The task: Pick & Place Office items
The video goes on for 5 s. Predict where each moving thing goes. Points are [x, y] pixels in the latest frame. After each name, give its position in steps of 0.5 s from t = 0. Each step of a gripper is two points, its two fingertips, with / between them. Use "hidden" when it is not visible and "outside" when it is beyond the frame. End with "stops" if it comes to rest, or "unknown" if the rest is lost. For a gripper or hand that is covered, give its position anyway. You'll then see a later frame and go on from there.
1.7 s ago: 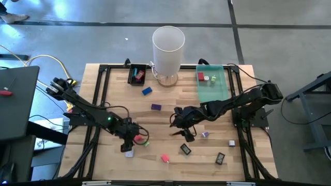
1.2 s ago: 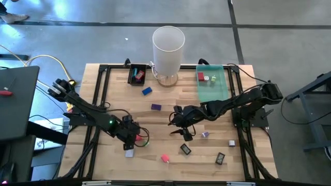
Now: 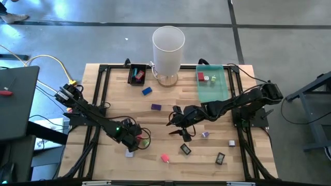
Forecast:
pinkish-red cube: [138, 138] [139, 138] [139, 138] [139, 138] [142, 130] [146, 123] [148, 120] [149, 118] [149, 116] [154, 113] [159, 111]
robot's left gripper: [135, 130]/[138, 141] [135, 131]/[138, 141] [136, 132]/[138, 140] [137, 134]/[138, 139] [139, 128]/[140, 132] [146, 116]/[148, 121] [147, 117]/[149, 122] [147, 117]/[149, 122] [148, 111]/[150, 116] [153, 108]/[155, 113] [158, 106]/[160, 111]
robot's right gripper: [169, 133]/[167, 126] [169, 133]/[167, 126] [169, 133]/[167, 126] [169, 133]/[167, 126] [164, 126]/[164, 119] [156, 120]/[157, 116] [156, 115]/[157, 110] [156, 120]/[158, 110] [155, 122]/[157, 110] [154, 118]/[157, 108] [154, 117]/[157, 107]

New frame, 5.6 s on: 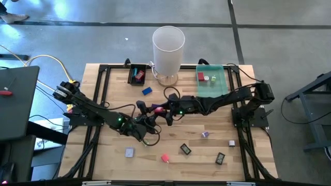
pinkish-red cube: [159, 111] [159, 111] [159, 111] [164, 109] [187, 96] hidden hidden hidden hidden hidden hidden
robot's left gripper: [158, 106]/[160, 111] [159, 107]/[161, 113] [159, 110]/[161, 116] [159, 110]/[162, 122] [154, 115]/[155, 127] [155, 120]/[155, 132] stops
robot's right gripper: [155, 113]/[157, 108] [156, 112]/[157, 109] [156, 113]/[158, 110] [158, 114]/[159, 110] [182, 96]/[186, 93] [210, 83]/[215, 81] [206, 84]/[211, 83] [204, 85]/[209, 84] [202, 84]/[206, 83] stops

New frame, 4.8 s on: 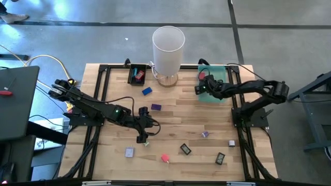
robot's left gripper: [154, 121]/[154, 133] [154, 121]/[154, 133] [154, 121]/[154, 133] [154, 121]/[154, 133] [154, 121]/[154, 133] [152, 122]/[153, 133] [152, 125]/[152, 137] [154, 135]/[153, 147] [153, 145]/[151, 158] stops
robot's right gripper: [201, 84]/[207, 83] [199, 84]/[204, 82] [195, 88]/[197, 84] [193, 119]/[192, 110] [188, 128]/[187, 120] [184, 136]/[183, 127] [186, 148]/[188, 140] [184, 155]/[187, 148] [184, 151]/[186, 145] stops

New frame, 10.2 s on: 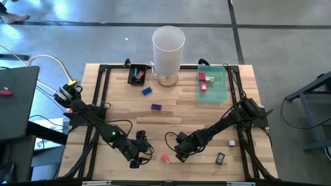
black rectangular block: hidden hidden hidden hidden hidden hidden [172, 146] [169, 142] stops
robot's left gripper: [151, 148]/[150, 160] [151, 148]/[150, 160] [151, 148]/[149, 161] [151, 149]/[149, 161] [151, 149]/[149, 161] [154, 143]/[153, 156] [162, 139]/[164, 150] [165, 138]/[167, 147] [165, 136]/[169, 145] [166, 136]/[169, 142] [167, 138]/[168, 140]
robot's right gripper: [186, 152]/[190, 147] [187, 150]/[190, 147] [187, 148]/[189, 145] [189, 146]/[191, 143] [189, 147]/[192, 144] [180, 149]/[182, 145] [172, 147]/[174, 143] [169, 142]/[170, 138] [167, 141]/[169, 137] stops

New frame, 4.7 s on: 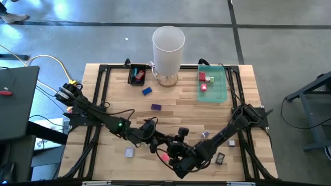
black rectangular block: [169, 139] [169, 139] [170, 139] [169, 136] [155, 114] [144, 96] hidden hidden hidden hidden hidden
robot's left gripper: [166, 137]/[168, 141] [167, 138]/[167, 139] [167, 138]/[168, 140] [166, 133]/[167, 135] [155, 111]/[157, 112] [137, 85]/[139, 86] [133, 72]/[135, 72] stops
robot's right gripper: [167, 140]/[168, 136] [167, 140]/[168, 136] [167, 145]/[169, 137] [173, 155]/[175, 146] [178, 157]/[180, 148] [177, 153]/[179, 145] [177, 144]/[180, 136] stops

